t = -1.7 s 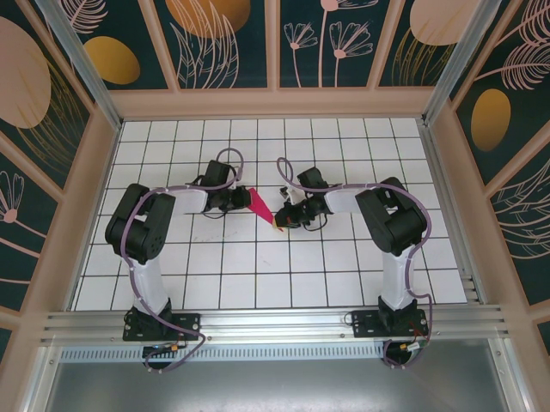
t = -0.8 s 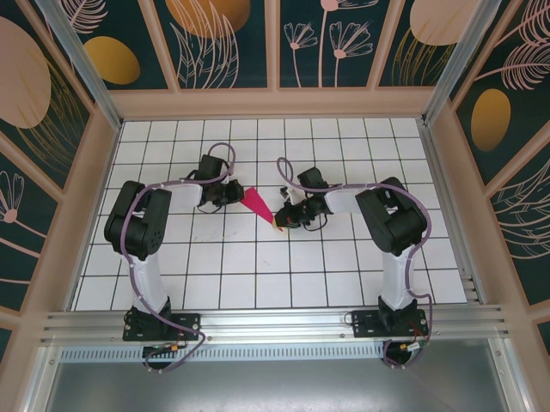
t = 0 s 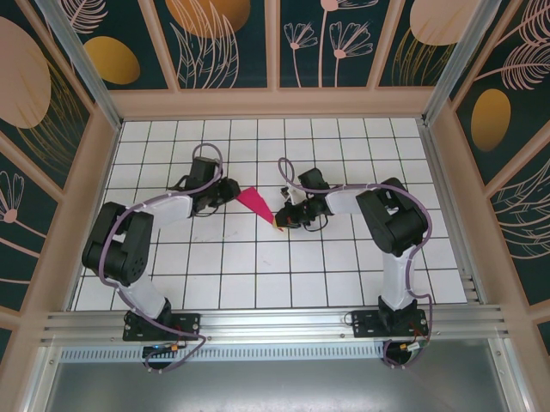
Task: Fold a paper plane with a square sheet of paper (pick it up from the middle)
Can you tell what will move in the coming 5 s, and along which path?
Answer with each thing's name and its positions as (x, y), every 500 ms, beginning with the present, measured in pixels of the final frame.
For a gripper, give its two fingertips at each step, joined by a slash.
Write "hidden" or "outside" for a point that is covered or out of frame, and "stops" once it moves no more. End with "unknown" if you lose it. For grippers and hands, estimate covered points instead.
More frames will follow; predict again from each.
red paper plane: (255, 203) (255, 203) (255, 203) (257, 202) (264, 192) (271, 182) (295, 185) (294, 208) (288, 209) stops
robot's left gripper: (232, 192)/(237, 189) (243, 195)/(253, 190) (250, 195)/(266, 190) (249, 201)/(259, 199) (250, 203)/(255, 202) (254, 193)/(254, 193) (283, 179)/(284, 179) (283, 201)/(283, 201) (276, 205)/(276, 205) (274, 210)/(274, 210) (274, 210)/(274, 210)
robot's right gripper: (276, 225)/(276, 225) (279, 199)/(289, 200) (299, 192)/(314, 194) (300, 193)/(316, 195) (299, 195)/(315, 197) (305, 192)/(321, 196) (320, 174)/(333, 179) (305, 196)/(312, 199) (291, 205)/(297, 206) (286, 212)/(297, 213) (286, 216)/(299, 217)

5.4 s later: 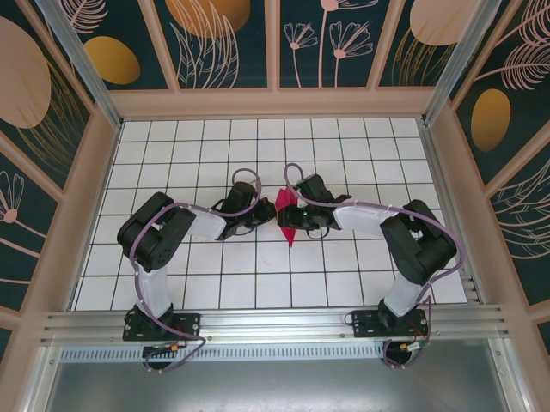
red paper plane: (287, 214) (288, 214) (288, 209) (287, 202) (289, 188) (291, 174) stops
robot's left gripper: (275, 211)/(275, 211) (276, 212)/(276, 211) (275, 212)/(276, 211) (255, 202)/(266, 196) (224, 200)/(244, 188) (222, 202)/(245, 189) (222, 203)/(246, 190) (217, 195)/(242, 183) (162, 175)/(190, 160) (135, 204)/(164, 192) (142, 192)/(173, 185)
robot's right gripper: (281, 221)/(293, 222) (281, 223)/(293, 224) (288, 222)/(293, 222) (291, 209)/(291, 209) (294, 177)/(295, 177) (293, 178)/(296, 179) (293, 179)/(296, 179) (285, 169)/(299, 171) (332, 130)/(362, 140) (397, 195)/(422, 212) (379, 182)/(407, 190)

